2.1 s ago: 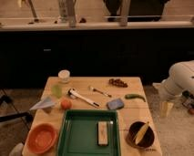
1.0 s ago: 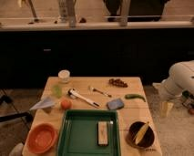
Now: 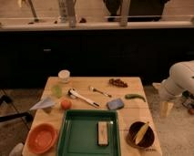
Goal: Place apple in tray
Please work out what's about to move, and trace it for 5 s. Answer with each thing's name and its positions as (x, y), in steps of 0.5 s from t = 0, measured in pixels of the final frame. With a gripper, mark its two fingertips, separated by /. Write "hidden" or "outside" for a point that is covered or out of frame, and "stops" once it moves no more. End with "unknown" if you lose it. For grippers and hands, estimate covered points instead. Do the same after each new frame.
robot's right gripper: (160, 116)/(152, 88) (159, 117)/(142, 90) (151, 117)/(128, 94) (151, 117)/(128, 95) (144, 115)/(121, 95) (128, 111)/(106, 94) (119, 108)/(96, 93) (114, 107)/(91, 94) (113, 107)/(91, 94) (106, 106)/(82, 96) (91, 105)/(66, 101)

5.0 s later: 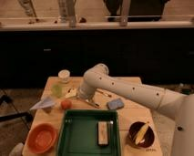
robot's right gripper: (91, 105)/(66, 101) (88, 105)/(63, 101) (85, 105)/(61, 102) (85, 105)/(60, 101) (83, 104)/(59, 101) (78, 105)/(58, 104) (72, 106)/(58, 105) (71, 106)/(56, 106) (68, 107)/(59, 107) (66, 105)/(64, 105) (68, 103)/(66, 102)

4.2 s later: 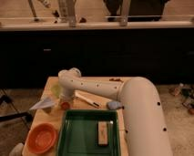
red-orange apple: (65, 105) (67, 104) (68, 103) (69, 102) (74, 105) (80, 109) (85, 117) (87, 127) (85, 133) (82, 133) (81, 133)
robot's right gripper: (66, 107)/(62, 106) (67, 104)/(65, 104) (68, 103)/(66, 103) (68, 103)/(66, 103) (73, 106)/(70, 106) (80, 110)/(77, 110) (84, 118)/(82, 118) (88, 128)/(85, 128) (83, 134)/(81, 134) (81, 133)/(78, 134) (81, 133)/(78, 134)

